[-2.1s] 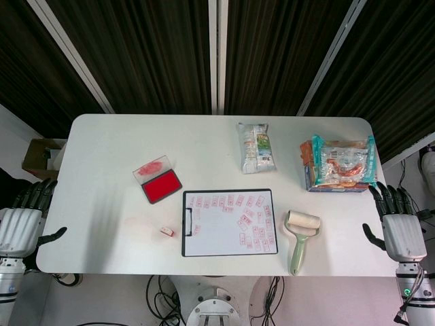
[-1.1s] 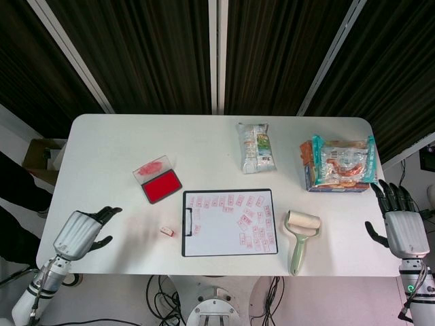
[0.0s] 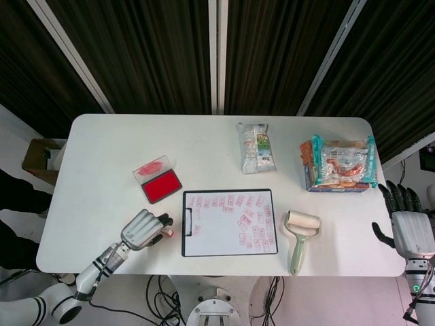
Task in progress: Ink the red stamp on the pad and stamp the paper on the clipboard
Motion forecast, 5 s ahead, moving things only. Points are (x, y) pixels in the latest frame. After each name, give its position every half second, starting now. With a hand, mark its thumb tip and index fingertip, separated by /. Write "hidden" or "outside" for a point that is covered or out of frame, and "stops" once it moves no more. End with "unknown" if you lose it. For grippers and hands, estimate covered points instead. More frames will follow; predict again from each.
small red and white stamp: (167, 232) (167, 232) (167, 232) (167, 232) (167, 213) (169, 194) (168, 182) (166, 181) (165, 181) (171, 181) (195, 209)
left robot hand: (162, 236)/(172, 221) (164, 235)/(171, 223) (165, 236)/(171, 226) (165, 236)/(170, 226) (167, 217)/(170, 207) (169, 198)/(170, 187) (170, 186)/(169, 175) (167, 185)/(165, 174) (167, 185)/(165, 174) (173, 185)/(172, 174) (194, 214)/(198, 204)

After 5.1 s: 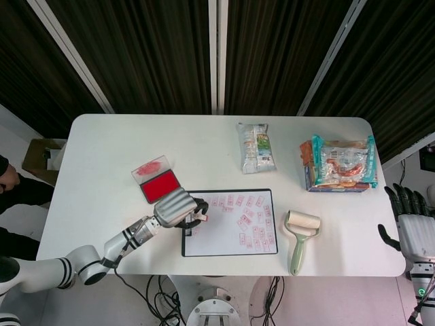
small red and white stamp: (200, 217) (207, 213) (208, 208) (207, 208) (208, 208) (209, 209) (209, 208) (209, 208) (204, 206) (182, 201) (137, 216)
left robot hand: (199, 221)/(204, 211) (207, 217)/(210, 207) (208, 212)/(211, 202) (208, 212)/(210, 202) (209, 212)/(211, 203) (209, 213)/(212, 203) (210, 213)/(213, 203) (209, 213)/(212, 202) (205, 210)/(208, 200) (183, 205)/(184, 193) (138, 220)/(139, 210)
right robot hand: (380, 225)/(385, 187) (383, 224)/(389, 186) (384, 223)/(391, 185) (385, 224)/(391, 186) (384, 225)/(391, 187) (384, 226)/(390, 188) (384, 226)/(389, 188) (383, 227)/(388, 189) (380, 228)/(385, 190) (376, 228)/(381, 190) (373, 227)/(377, 190)

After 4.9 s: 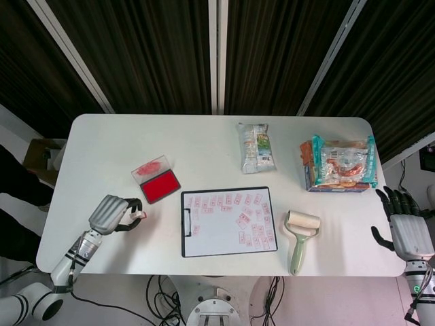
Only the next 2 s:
left robot hand: (139, 219)/(140, 209) (134, 224)/(134, 214) (135, 225)/(134, 215) (133, 225)/(134, 215) (130, 227)/(135, 212)

